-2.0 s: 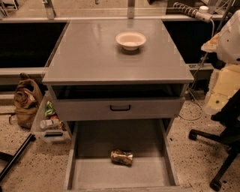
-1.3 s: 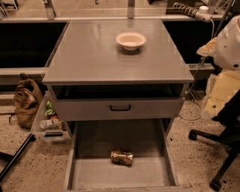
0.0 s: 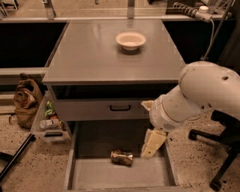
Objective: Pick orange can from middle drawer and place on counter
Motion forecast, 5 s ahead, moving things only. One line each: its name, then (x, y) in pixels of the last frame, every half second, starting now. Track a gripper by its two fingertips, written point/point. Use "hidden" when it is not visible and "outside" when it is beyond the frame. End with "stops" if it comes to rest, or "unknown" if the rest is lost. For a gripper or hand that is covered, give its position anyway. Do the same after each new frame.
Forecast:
robot gripper: (142, 103)/(144, 157) (142, 113)/(136, 164) (145, 123)/(131, 168) (145, 120)/(127, 161) (144, 110)/(126, 149) (143, 111)/(125, 150) (141, 116)/(122, 153) (131, 124)/(114, 162) (123, 130)/(109, 168) (123, 130)/(110, 167) (124, 131)/(111, 166)

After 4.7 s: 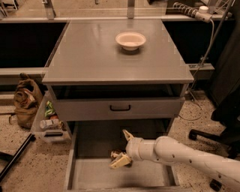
robot gripper: (123, 130)/(110, 167) (124, 131)/(111, 165) (125, 134)/(112, 167) (125, 137)/(113, 171) (126, 139)/(114, 173) (127, 139)/(115, 173) (129, 140)/(116, 173) (130, 140)/(117, 173) (127, 144)/(117, 168) (123, 149)/(117, 162) (122, 149)/(118, 159)

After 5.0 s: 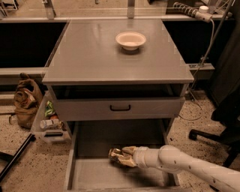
orange can: (120, 156) (117, 154) (114, 145) (113, 135) (113, 131) (111, 111) (107, 79) (110, 49) (111, 45) (111, 50) (110, 53)
robot gripper: (122, 149)/(118, 159) (119, 146)/(115, 156) (117, 136)/(113, 147) (115, 125)/(111, 136) (114, 120)/(111, 131) (111, 99)/(107, 110) (105, 64)/(101, 78) (109, 35)/(104, 47) (109, 32)/(105, 43) (108, 39)/(105, 47) (108, 43)/(106, 51)

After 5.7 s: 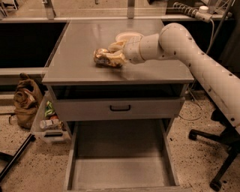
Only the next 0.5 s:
robot gripper: (108, 48)/(106, 56) (109, 47)/(105, 62)

